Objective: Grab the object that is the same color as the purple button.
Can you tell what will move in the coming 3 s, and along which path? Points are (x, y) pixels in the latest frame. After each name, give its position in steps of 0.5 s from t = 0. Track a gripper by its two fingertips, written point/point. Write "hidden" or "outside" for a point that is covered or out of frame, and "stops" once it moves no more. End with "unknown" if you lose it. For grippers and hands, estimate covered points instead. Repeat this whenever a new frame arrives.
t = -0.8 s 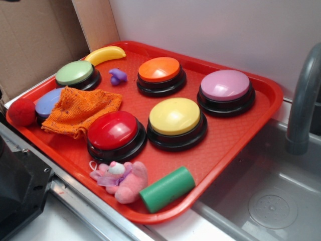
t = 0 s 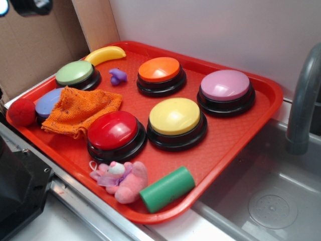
small purple rubber duck: (118, 76) (118, 76) (118, 76) (118, 76) (114, 70) (109, 62) (105, 54)
robot's right gripper: (4, 15)/(38, 13) (50, 34)/(90, 21) (86, 55)/(119, 39) (104, 71)/(131, 55) (107, 83)/(132, 69) (112, 86)/(129, 76) (100, 63)/(120, 55)

